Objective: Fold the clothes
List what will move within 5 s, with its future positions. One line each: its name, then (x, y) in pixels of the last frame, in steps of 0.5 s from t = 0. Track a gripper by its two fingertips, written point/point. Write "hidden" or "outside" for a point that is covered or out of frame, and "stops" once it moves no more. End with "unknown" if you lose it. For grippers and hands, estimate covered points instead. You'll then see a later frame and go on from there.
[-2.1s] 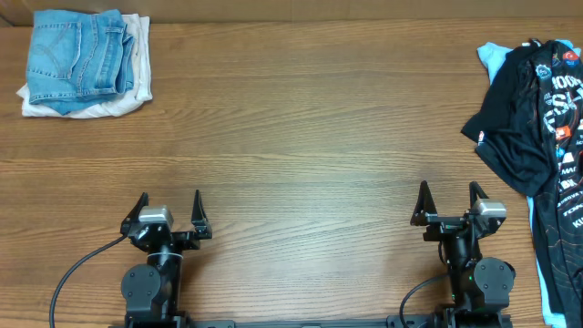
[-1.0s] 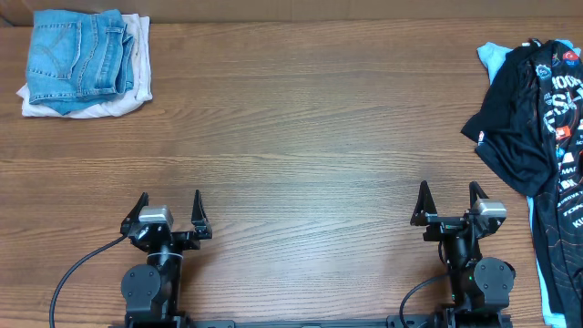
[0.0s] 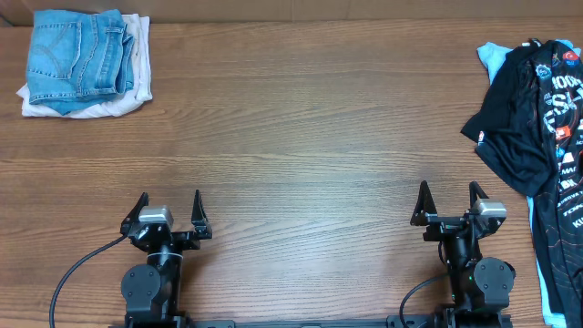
black printed cycling jersey: (558, 146) (558, 146) (558, 146) (558, 146) (558, 146) (558, 146) (558, 146) (558, 146) (556, 139) (553, 128) (544, 125)
robot's right gripper: (422, 184)/(470, 183) (427, 178)/(478, 172) (425, 187)/(482, 170) (455, 94)/(524, 85) (514, 43)/(569, 48) (502, 90)/(547, 99) (499, 105)/(530, 113) (506, 114)/(516, 117) (522, 102)/(523, 102) (541, 76)/(541, 76) (549, 63)/(552, 64)

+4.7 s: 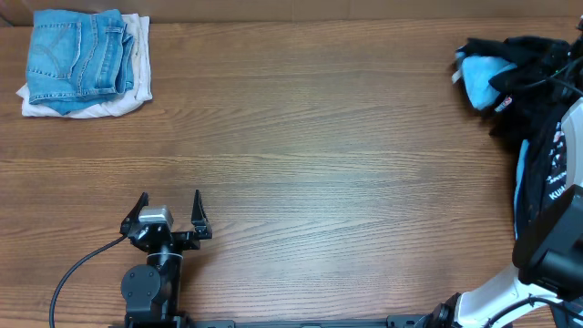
black printed cycling jersey: (552, 123) (538, 126) (534, 128) (542, 119) (429, 126) (323, 141) (326, 150) (328, 157) stops
plain black shirt: (545, 157) (534, 161) (530, 162) (530, 162) (530, 162) (530, 162) (530, 162) (530, 162) (530, 162) (531, 162) (550, 168)
light blue shirt: (541, 171) (530, 171) (527, 171) (527, 171) (527, 171) (527, 171) (527, 171) (527, 171) (527, 171) (527, 171) (546, 176)
robot's right gripper: (553, 59)/(555, 60) (545, 68)/(547, 69) (529, 68)/(529, 68) outside outside (240, 60)/(240, 60) (263, 58)/(289, 48) (426, 34)/(426, 34) (427, 78)/(427, 78) (445, 94)/(445, 94) (493, 99)/(494, 99)

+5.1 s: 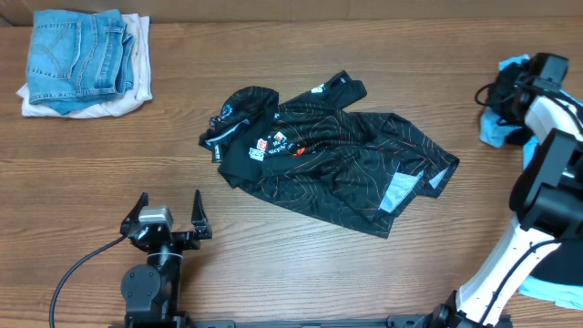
plain black shirt: (554, 169) (556, 168) (558, 169) (558, 169) (558, 169) (558, 169) (558, 169) (558, 169) (559, 169) (565, 165) (567, 164)
light blue shirt: (550, 177) (554, 177) (554, 177) (554, 177) (554, 177) (554, 177) (554, 177) (554, 177) (556, 177) (562, 174) (564, 173)
robot's right gripper: (499, 100)/(502, 101) (525, 64)/(540, 73) (521, 125)/(537, 141) (521, 185)/(521, 185) (509, 208)/(510, 208) (519, 218)/(519, 218) (528, 221)/(528, 222) (532, 220)/(532, 220) (544, 221)/(544, 221) (580, 241)/(580, 241) outside

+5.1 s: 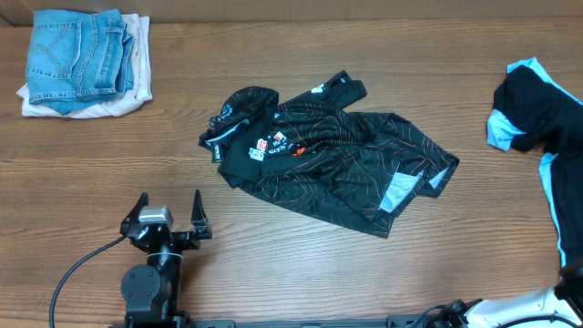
robot's left gripper: (148, 196)/(196, 192) (148, 196)/(196, 192) (148, 196)/(196, 192) (144, 192)/(193, 187) (151, 177)/(204, 184) (192, 110)/(236, 132) (247, 107)/(287, 126) (240, 129)/(278, 145) (244, 145)/(281, 162) (240, 149)/(269, 159) (240, 150)/(259, 156)
robot's right gripper: outside (467, 80)/(494, 107) (398, 66)/(435, 83) (485, 72)/(517, 102) stops

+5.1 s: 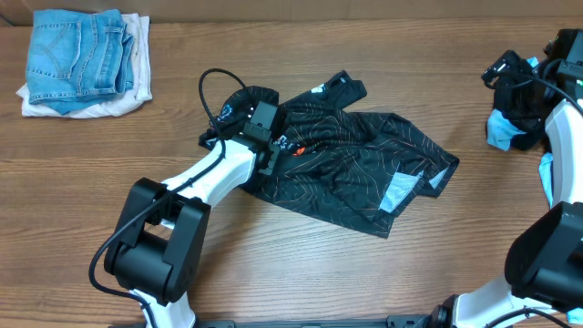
black printed cycling jersey: (328, 157) (330, 155) (332, 154) (331, 152) (321, 147) (311, 142) (302, 138) (302, 138) (296, 136) (293, 135) (293, 125)
robot's left gripper: (242, 150)/(257, 155) (249, 152)/(249, 152) (256, 109)/(256, 109) (248, 66)/(248, 66) (213, 36)/(213, 36) (191, 27)/(191, 27) (173, 26)/(173, 26) (178, 29)/(178, 29) (172, 32)/(172, 32) stops
robot's right gripper: (486, 72)/(518, 103) (486, 72)/(518, 103) (486, 72)/(518, 103) (486, 72)/(518, 103) (475, 74)/(505, 104) (364, 113)/(394, 137) (281, 168)/(318, 147) (263, 159)/(291, 137) (259, 164)/(282, 144) (267, 157)/(280, 146) (278, 136)/(278, 136)

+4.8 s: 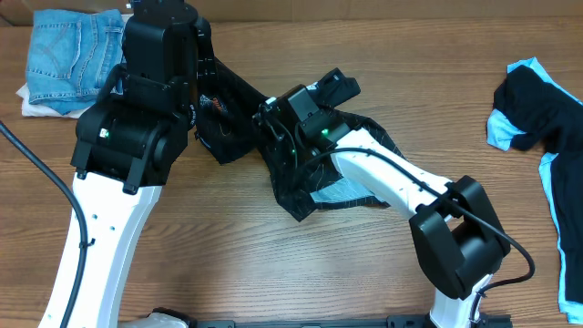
black printed cycling jersey: (293, 135) (291, 111) (294, 94) (316, 107) (323, 98) (305, 81) (315, 63) (333, 110) (337, 123) stops
robot's left gripper: (172, 34)/(172, 34) (163, 22)/(163, 22) (150, 22)/(150, 22) (111, 5)/(112, 5) outside outside outside (197, 86)/(225, 88) (187, 105)/(234, 103) (181, 131)/(218, 122) (187, 137)/(213, 141)
robot's right gripper: (270, 152)/(270, 152) (321, 78)/(321, 78) (411, 35)/(412, 35) (482, 15)/(482, 15) (468, 6)/(468, 7) outside outside (403, 79)/(430, 86) (393, 77)/(441, 90) (393, 71)/(440, 85) (394, 63)/(441, 77)

